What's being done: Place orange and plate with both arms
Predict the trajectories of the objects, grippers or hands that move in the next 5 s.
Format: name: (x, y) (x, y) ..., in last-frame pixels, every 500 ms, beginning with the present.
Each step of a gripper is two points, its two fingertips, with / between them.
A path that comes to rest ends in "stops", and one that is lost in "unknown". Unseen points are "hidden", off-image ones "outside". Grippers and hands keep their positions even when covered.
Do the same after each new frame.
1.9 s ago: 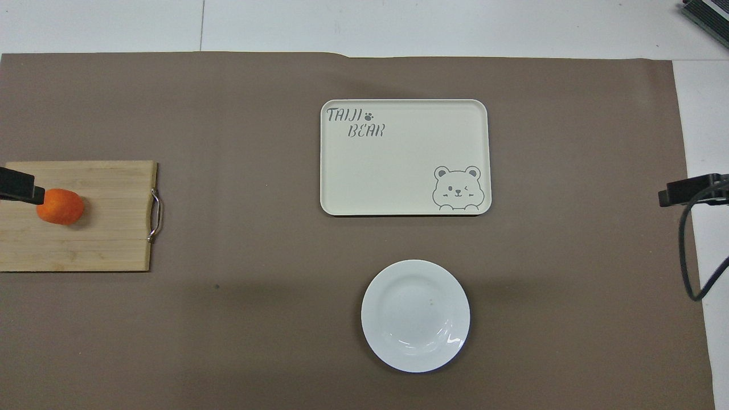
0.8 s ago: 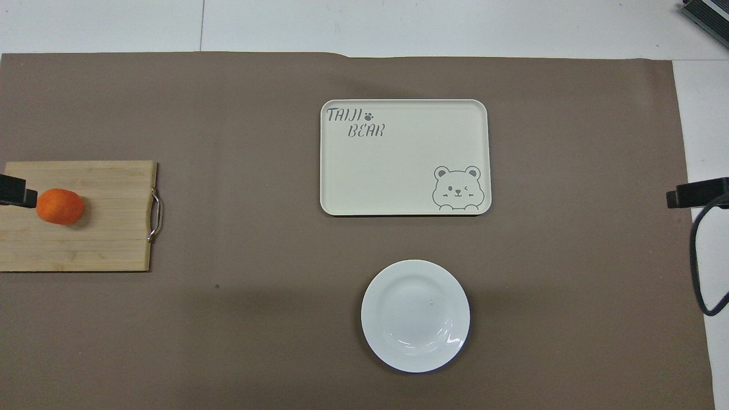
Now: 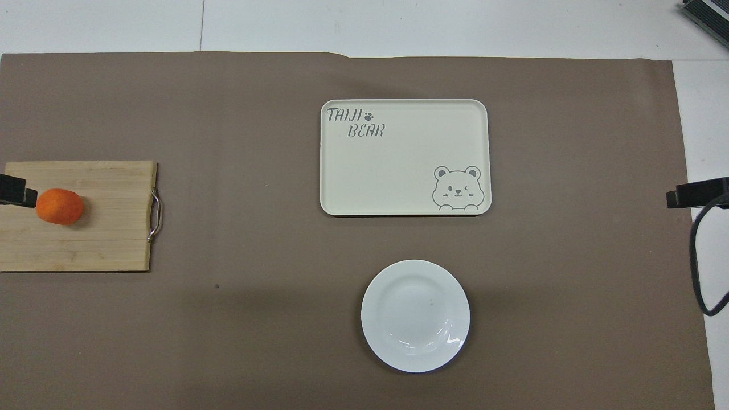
orange: (59, 206) (59, 206) (59, 206) (59, 206) (59, 206) (59, 206) (59, 206) (57, 205) (116, 171) (233, 183) (301, 216)
robot's left gripper: (27, 198)/outside (26, 196)/outside (23, 188)/outside (27, 185)/outside (46, 186)/outside (68, 194)/(26, 196) (77, 204)/(42, 207) (69, 195)/(36, 196) (131, 169)/(95, 167) (252, 183)/(217, 176) (364, 239)/(329, 231)

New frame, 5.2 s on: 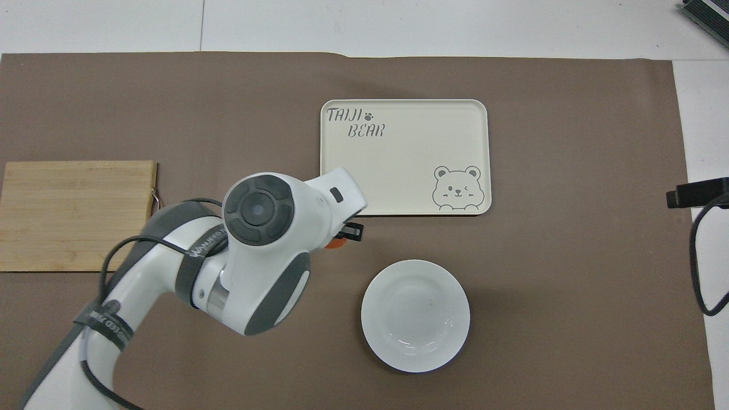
orange: (331, 230) hidden hidden (413, 296) stops
robot's left gripper: (398, 262)/(363, 256) (423, 290)/(390, 282) (433, 298)/(391, 289) (399, 272)/(353, 267) (276, 219)/(227, 217) (132, 182)/(76, 178) (41, 182)/outside (46, 184)/outside stops
robot's right gripper: outside/(673, 200) outside/(673, 200) outside/(673, 200) outside/(673, 200) outside/(673, 200) outside/(673, 200) outside/(673, 200) (703, 207)/(643, 210) (590, 241)/(545, 247) (501, 271)/(464, 277) (478, 293)/(448, 300)

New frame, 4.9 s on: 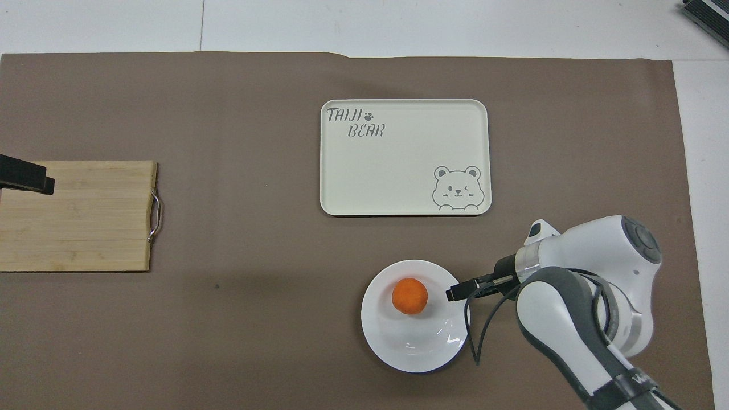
orange: (410, 296) (410, 296) (410, 296) (408, 296) (399, 291) (395, 272) (403, 237) (407, 183) (401, 136) (398, 134) (394, 132)
white plate: (416, 315) (416, 315) (416, 315) (415, 315) (408, 312) (401, 294) (404, 257) (407, 203) (403, 159) (399, 155) (393, 153)
robot's right gripper: (482, 288)/(450, 295) (469, 303)/(442, 309) (465, 312)/(439, 315) (453, 317)/(443, 317) (447, 316)/(445, 316) (439, 301)/(437, 301) (442, 266)/(440, 265) (444, 208)/(443, 208) (438, 171)/(436, 170) (434, 170)/(432, 169) (433, 171)/(424, 167)

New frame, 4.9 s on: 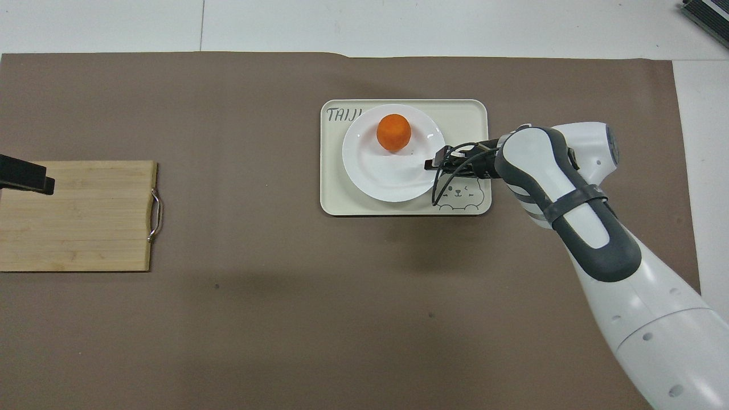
robot's left gripper: (45, 186)/outside (45, 186)/outside (45, 186)/outside (45, 186)/outside (46, 186)/outside (37, 246)/outside (17, 254)/outside (13, 254)/outside (20, 253)/outside stops
robot's right gripper: (431, 170)/(424, 167) (459, 165)/(433, 158) (522, 147)/(487, 150) (591, 150)/(547, 157) (690, 169)/(634, 167) (726, 187)/(662, 181) (726, 201)/(661, 195) outside/(676, 195) stops

